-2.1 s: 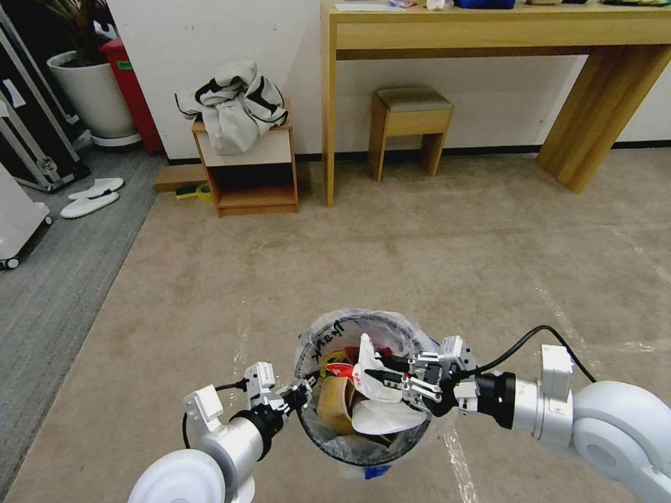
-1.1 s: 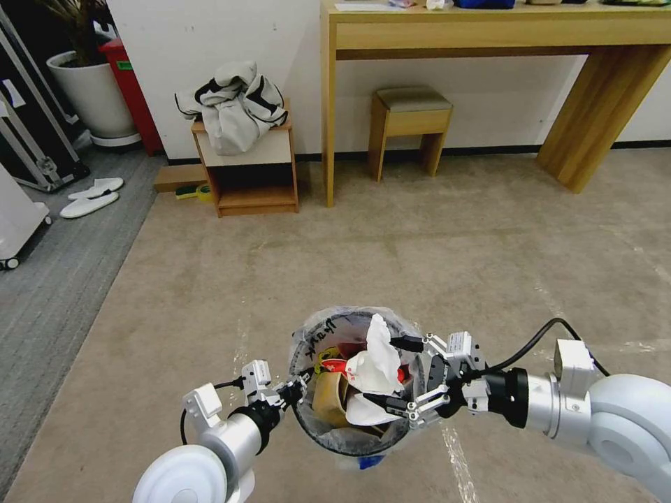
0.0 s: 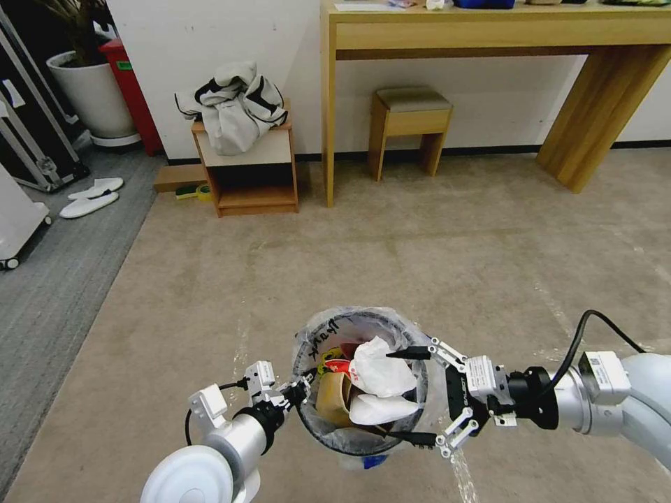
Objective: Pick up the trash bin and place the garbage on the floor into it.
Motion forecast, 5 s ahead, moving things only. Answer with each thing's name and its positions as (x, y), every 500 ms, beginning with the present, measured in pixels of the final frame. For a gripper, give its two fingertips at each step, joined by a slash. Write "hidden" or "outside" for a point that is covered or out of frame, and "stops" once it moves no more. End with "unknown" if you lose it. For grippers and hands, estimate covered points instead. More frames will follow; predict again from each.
trash bin with plastic liner: (363, 386) (357, 382) (340, 377) (331, 369) (334, 364) (341, 365) (344, 365) stops
crumpled white tissue: (382, 368) (374, 366) (356, 361) (347, 353) (350, 349) (356, 351) (358, 351) (359, 353) stops
robot's left gripper: (314, 372)/(314, 372) (309, 370)/(309, 370) (290, 365)/(291, 365) (281, 359)/(282, 359) (283, 354)/(284, 354) (292, 356)/(293, 355) (294, 352)/(295, 352) (293, 353)/(294, 353) (297, 355)/(298, 355) stops
robot's right gripper: (392, 356)/(392, 434) (405, 316)/(394, 386) (437, 276)/(415, 329) (465, 273)/(437, 306) (480, 295)/(449, 313) (488, 322)/(458, 334) (505, 341)/(474, 350) (546, 361)/(512, 367) (564, 371)/(529, 372) (543, 372)/(510, 368) (543, 386)/(509, 380)

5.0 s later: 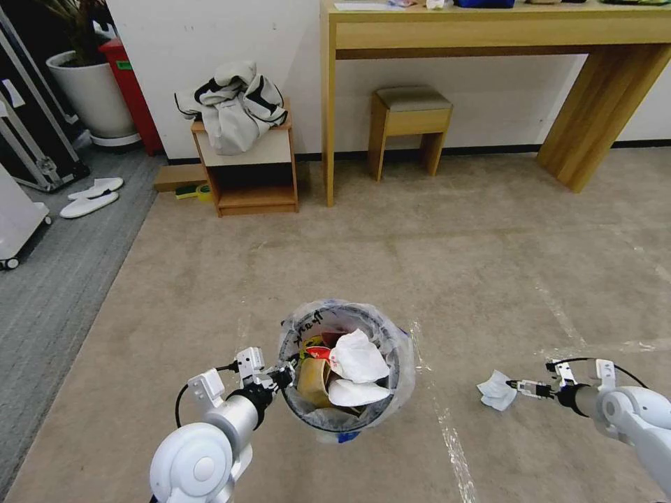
light blue face mask: (497, 391) (497, 391) (497, 391) (497, 391) (497, 391) (499, 393) (503, 396) (516, 387) (523, 357) (504, 307) (466, 314)
robot's right gripper: (543, 386)/(509, 380) (533, 393)/(500, 384) (524, 398)/(492, 388) (531, 402)/(498, 390) (522, 397)/(491, 386) (511, 397)/(498, 392) (507, 395)/(506, 395) (523, 386)/(523, 386) (528, 355)/(528, 355) (507, 298)/(507, 298) (483, 259)/(483, 259)

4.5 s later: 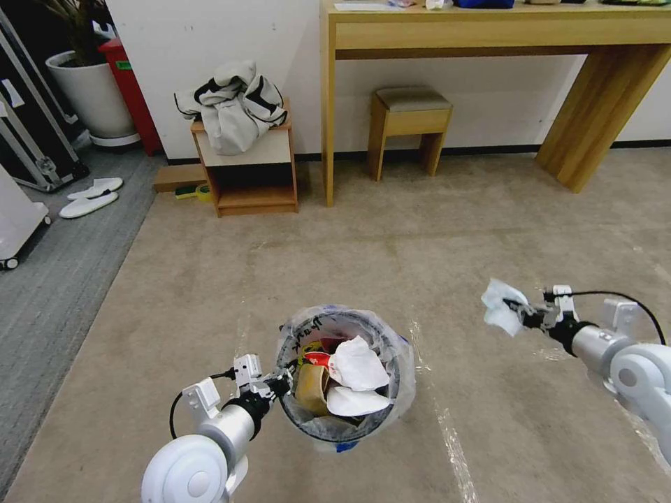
trash bin with plastic liner: (344, 377) (346, 379) (348, 382) (350, 384) (355, 387) (360, 390) (361, 390) (361, 388) (360, 387) (356, 384) (374, 394)
crumpled white tissue: (359, 365) (360, 367) (362, 368) (364, 371) (370, 374) (375, 377) (377, 377) (377, 375) (377, 372) (377, 370) (389, 381)
light blue face mask: (504, 307) (466, 314) (428, 321) (394, 330) (378, 344) (363, 358) (358, 370) (360, 381) (362, 392) (359, 403) (364, 345)
robot's left gripper: (295, 363)/(296, 363) (296, 365)/(297, 365) (298, 367)/(299, 367) (299, 368)/(300, 367) (303, 370)/(304, 370) (310, 374)/(311, 373) (314, 374)/(315, 374) (315, 373)/(315, 373) (311, 371)/(311, 371) (310, 370)/(311, 369) (323, 375)/(324, 375)
robot's right gripper: (507, 298)/(507, 298) (483, 259)/(483, 259) (430, 270)/(430, 270) (389, 316)/(389, 316) (378, 343)/(378, 343) (368, 345)/(366, 347) (370, 335)/(352, 361) (382, 330)/(354, 374) (385, 335)/(358, 384) (382, 337)/(354, 387) (391, 328)/(362, 332)

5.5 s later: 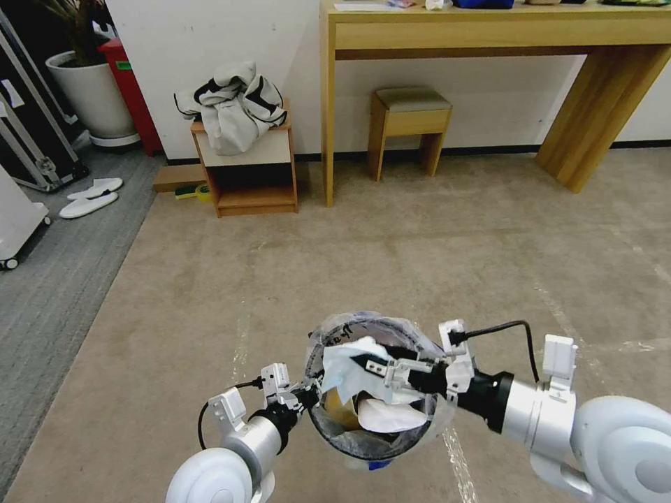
trash bin with plastic liner: (376, 390) (371, 382) (367, 375) (362, 376) (344, 372) (317, 362) (292, 355) (277, 366) (299, 392) (330, 420) (357, 443)
crumpled white tissue: (390, 377) (386, 367) (383, 358) (378, 359) (361, 356) (334, 346) (310, 339) (294, 349) (316, 374) (347, 405) (372, 430)
light blue face mask: (364, 369) (347, 381) (334, 391) (330, 391) (313, 387) (288, 379) (263, 373) (247, 385) (267, 408) (299, 434) (326, 459)
robot's left gripper: (324, 373)/(325, 373) (321, 366)/(321, 366) (318, 361)/(319, 361) (315, 364)/(316, 364) (302, 364)/(302, 363) (281, 360)/(282, 359) (244, 351)/(244, 351) (227, 359)/(228, 359) (250, 386)/(251, 385) (280, 404)/(281, 404) (298, 423)/(298, 423)
robot's right gripper: (385, 343)/(355, 348) (386, 358)/(354, 365) (396, 366)/(362, 376) (403, 353)/(369, 362) (418, 329)/(385, 334) (440, 304)/(409, 303) (466, 294)/(434, 290) (477, 301)/(443, 301) (471, 305)/(437, 307) stops

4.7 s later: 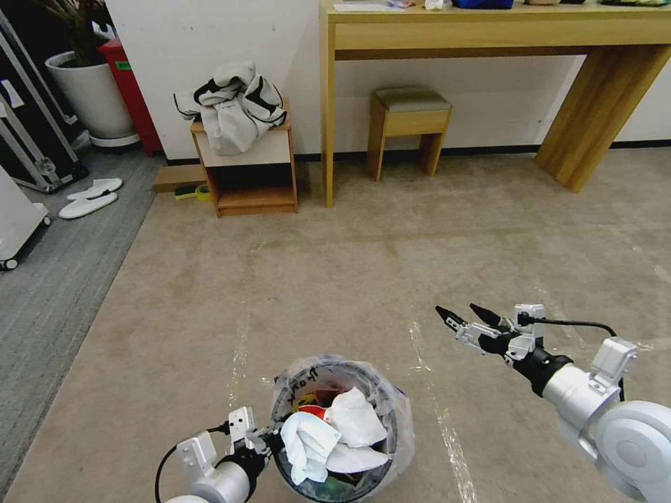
trash bin with plastic liner: (340, 431) (368, 451) (351, 424) (336, 401) (329, 391) (326, 386) (326, 385) (326, 385) (329, 387) (335, 387) (338, 385)
crumpled white tissue: (355, 417) (383, 438) (365, 409) (350, 384) (342, 375) (338, 370) (337, 369) (337, 369) (340, 373) (346, 374) (350, 373)
light blue face mask: (309, 445) (338, 468) (321, 440) (307, 416) (302, 407) (300, 402) (300, 400) (301, 398) (305, 397) (310, 394) (316, 391)
robot's left gripper: (288, 416)/(289, 415) (313, 439)/(314, 438) (306, 414)/(306, 414) (287, 393)/(287, 393) (282, 391)/(283, 391) (283, 391)/(284, 391) (285, 391)/(285, 391) (285, 390)/(285, 390) (287, 390)/(287, 390) (282, 393)/(295, 381) (275, 400)/(301, 375)
robot's right gripper: (474, 306)/(440, 308) (477, 304)/(443, 305) (477, 305)/(443, 306) (471, 309)/(438, 310) (466, 311)/(433, 313) (468, 314)/(436, 315) (469, 315)/(437, 316) (470, 316)/(439, 317) (471, 319)/(440, 319) stops

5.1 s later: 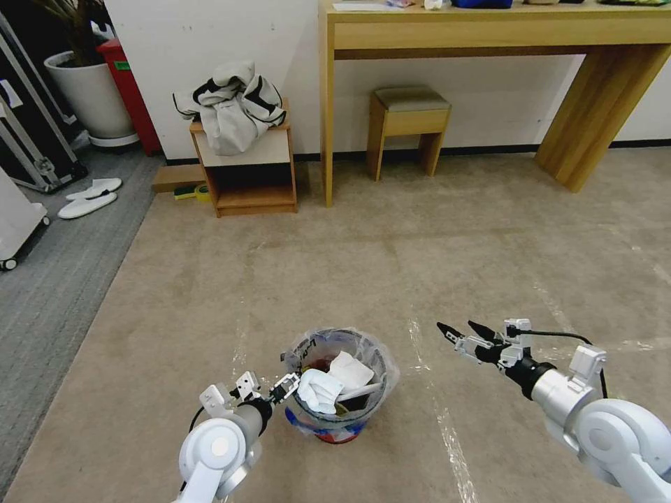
light blue face mask: (319, 391) (318, 391) (315, 392) (304, 395) (301, 393) (312, 393) stops
robot's left gripper: (273, 400)/(302, 374) (271, 402)/(300, 377) (267, 400)/(296, 375) (251, 401)/(283, 379) (239, 391)/(274, 372) (249, 388)/(283, 370) (251, 390)/(285, 373) (250, 390)/(285, 373) (244, 381)/(280, 369) (239, 357)/(281, 354) (212, 339)/(262, 341)
robot's right gripper: (472, 323)/(441, 323) (470, 323)/(439, 324) (470, 324)/(439, 324) (469, 324)/(438, 325) (469, 324)/(438, 326) (473, 324)/(441, 326) (472, 325)/(440, 327) (471, 327)/(439, 329) (473, 321)/(439, 327) (494, 308)/(453, 319) (522, 315)/(472, 326)

